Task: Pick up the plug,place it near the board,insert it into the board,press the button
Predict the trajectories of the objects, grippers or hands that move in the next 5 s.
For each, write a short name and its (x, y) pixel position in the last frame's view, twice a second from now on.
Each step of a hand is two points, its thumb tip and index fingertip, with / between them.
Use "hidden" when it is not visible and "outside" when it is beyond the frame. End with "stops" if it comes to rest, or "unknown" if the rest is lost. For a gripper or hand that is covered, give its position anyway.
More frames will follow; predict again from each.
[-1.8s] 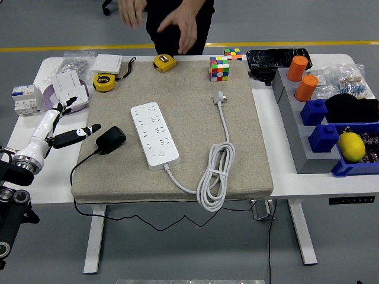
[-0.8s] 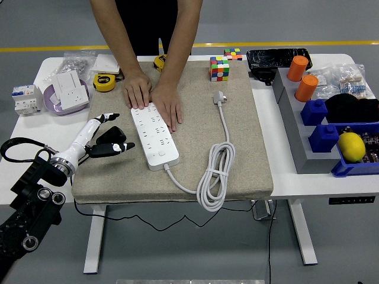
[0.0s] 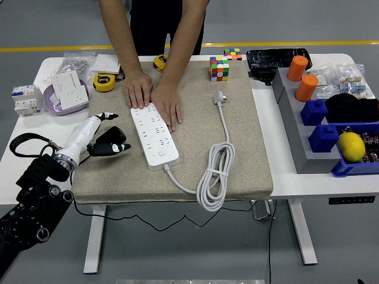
black power adapter plug: (111, 140) (111, 140) (111, 140) (112, 141) (111, 140) (111, 140) (110, 139) (111, 134) (141, 114) (141, 124) (139, 128)
left robot hand: (130, 146)/(118, 116) (127, 150)/(118, 121) (124, 147)/(113, 122) (123, 152)/(111, 136) (122, 151)/(110, 135) (124, 147)/(111, 131) (122, 145)/(109, 131) (123, 140)/(110, 126) (152, 124)/(140, 105) (151, 134)/(142, 115) (149, 137)/(141, 119)

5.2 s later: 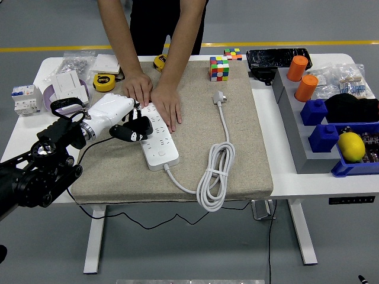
black power adapter plug: (138, 128) (137, 131) (136, 133) (134, 134) (134, 135) (134, 135) (134, 135) (134, 135) (134, 135) (136, 134) (139, 132)
left robot hand: (147, 137)/(140, 118) (145, 140)/(139, 121) (144, 141)/(138, 121) (142, 143)/(137, 122) (142, 144)/(137, 124) (143, 142)/(144, 113) (147, 126)/(143, 96) (136, 100)/(131, 91) (144, 135)/(136, 123) (153, 141)/(144, 127) (164, 146)/(155, 128)

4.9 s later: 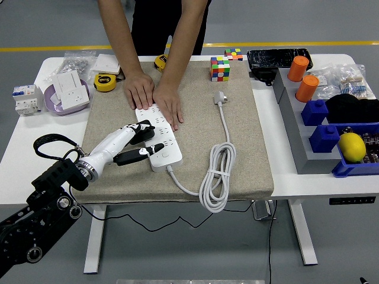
left robot hand: (163, 145)/(155, 127) (165, 148)/(156, 129) (169, 145)/(160, 125) (164, 147)/(154, 127) (169, 147)/(159, 128) (176, 134)/(169, 113) (182, 148)/(181, 128) (166, 159)/(171, 144) (156, 166)/(165, 155) (157, 160)/(167, 148) (147, 131)/(149, 112)

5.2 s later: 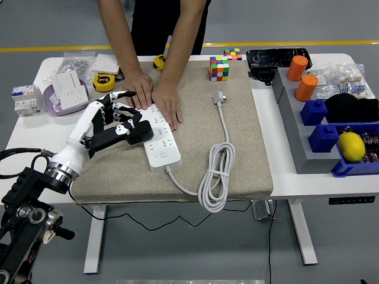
left robot hand: (140, 115)/(136, 93) (115, 112)/(102, 89) (136, 152)/(136, 125) (140, 160)/(149, 147) (152, 163)/(161, 148) (155, 168)/(164, 153) (154, 169)/(163, 156) (155, 170)/(164, 156) (157, 169)/(166, 156) (159, 151)/(169, 140) (158, 111)/(153, 88)

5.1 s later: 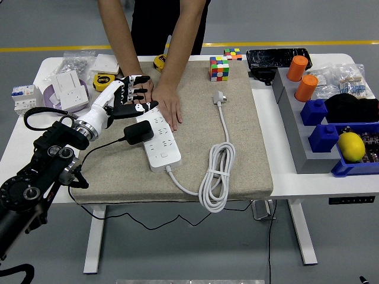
left robot hand: (158, 103)/(150, 78) (152, 138)/(147, 114) (145, 141)/(141, 119) (144, 140)/(140, 120) (143, 143)/(140, 122) (144, 143)/(139, 123) (146, 140)/(139, 123) (147, 139)/(139, 122) (147, 122)/(136, 111) (154, 111)/(143, 104) (160, 128)/(151, 109)

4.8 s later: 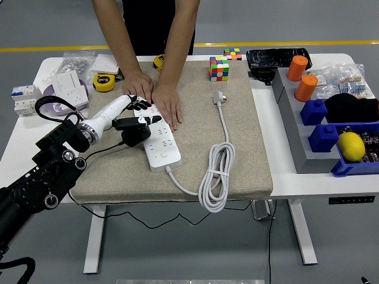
black power adapter plug: (136, 134) (136, 134) (136, 133) (134, 132) (132, 131) (121, 127) (99, 126) (110, 134) (108, 141) (110, 144) (110, 144)
left robot hand: (161, 118)/(151, 105) (158, 144)/(150, 115) (143, 144)/(144, 120) (141, 143)/(142, 122) (139, 143)/(140, 122) (129, 138)/(128, 117) (107, 137)/(105, 114) (117, 144)/(116, 121) (115, 150)/(114, 127) (129, 133)/(116, 108) (83, 79)/(82, 75)
human hand on the left: (153, 90)/(149, 106) (153, 90)/(149, 106) (153, 90)/(149, 106) (153, 90)/(149, 106) (152, 90)/(149, 106) (149, 92)/(144, 107) (139, 99)/(130, 109) (142, 105)/(134, 125) (141, 106)/(135, 127) (142, 106)/(134, 125) (147, 105)/(136, 117)
human hand on the right: (150, 99)/(172, 131) (150, 99)/(172, 131) (150, 99)/(172, 131) (150, 100)/(171, 131) (149, 100)/(171, 131) (146, 101)/(171, 131) (137, 106)/(171, 130) (144, 104)/(170, 128) (144, 105)/(168, 123) (147, 104)/(167, 122) (213, 106)/(223, 106)

